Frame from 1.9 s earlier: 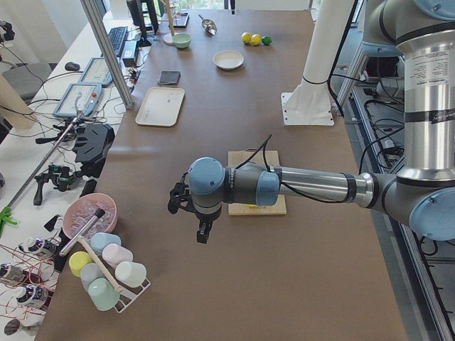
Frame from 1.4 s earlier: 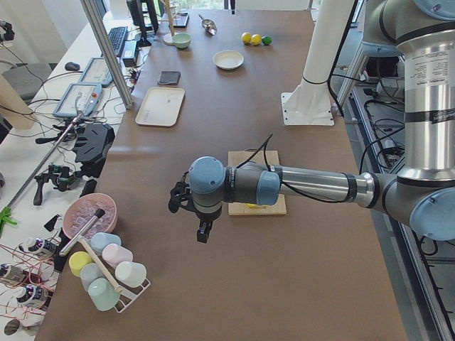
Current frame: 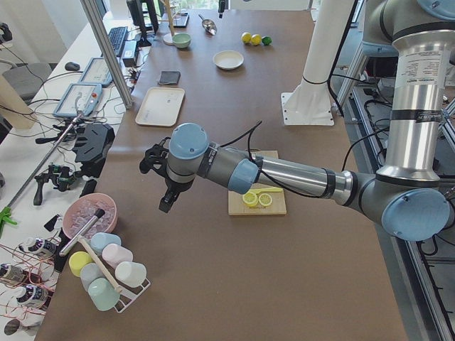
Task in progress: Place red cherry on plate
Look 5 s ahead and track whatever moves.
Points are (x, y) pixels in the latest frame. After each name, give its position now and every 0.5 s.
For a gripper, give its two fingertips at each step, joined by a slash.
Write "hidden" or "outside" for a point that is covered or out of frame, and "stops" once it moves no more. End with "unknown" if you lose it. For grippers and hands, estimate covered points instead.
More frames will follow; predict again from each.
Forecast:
cream round plate: (228, 60) (228, 60) (228, 60) (229, 60) (231, 60) (232, 60) (233, 74) (233, 90) (233, 106) (234, 113) (234, 113)
robot's left gripper: (167, 207)/(182, 185) (168, 204)/(183, 183) (168, 203)/(183, 182) (169, 203)/(184, 182) (169, 203)/(184, 182) (169, 202)/(184, 181) (169, 202)/(184, 181) (169, 202)/(183, 181) (169, 203)/(183, 182) (169, 203)/(183, 181) (177, 186)/(186, 165)
robot's right gripper: (221, 20)/(220, 15) (221, 39)/(222, 33) (225, 53)/(226, 48) (228, 56)/(228, 52) (232, 56)/(232, 54) (232, 55)/(232, 55) (229, 56)/(229, 56) (228, 80)/(228, 79) (238, 97)/(238, 97) (236, 101)/(237, 99) (222, 72)/(226, 67)

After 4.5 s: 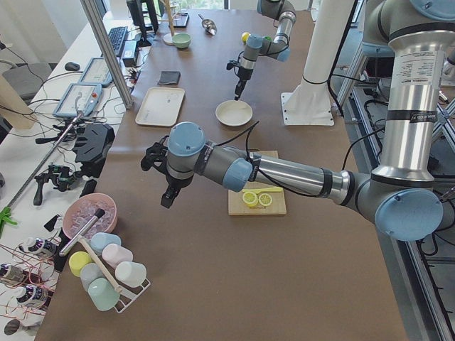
pair of dark red cherries: hidden hidden hidden (250, 170) (250, 170) (250, 170) (250, 170) (248, 162) (242, 146) (236, 129) (231, 115)
robot's left gripper: (169, 203)/(183, 181) (177, 186)/(186, 165) (206, 171)/(211, 152) (230, 172)/(234, 154) (241, 173)/(244, 159) (243, 175)/(246, 166) (244, 174)/(246, 168) (242, 163)/(243, 161) (234, 137)/(234, 135) (224, 114)/(225, 112) (226, 113)/(227, 106)
robot's right gripper: (236, 101)/(237, 99) (222, 72)/(226, 67) (212, 42)/(216, 36) (213, 18)/(213, 11) (219, 6)/outside (221, 5)/outside (221, 5)/outside (222, 5)/outside (227, 3)/outside (231, 3)/outside (231, 4)/outside

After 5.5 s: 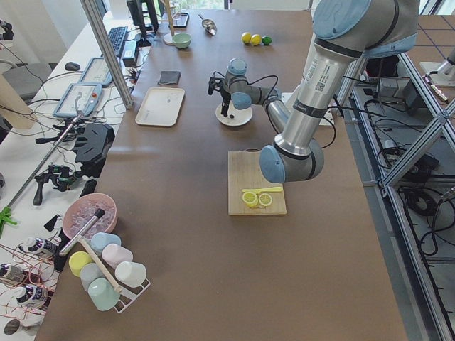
robot's left gripper: (222, 115)/(225, 101) (205, 119)/(209, 106) (182, 157)/(192, 143) (180, 202)/(191, 183) (191, 239)/(199, 214) (201, 253)/(208, 226) stops

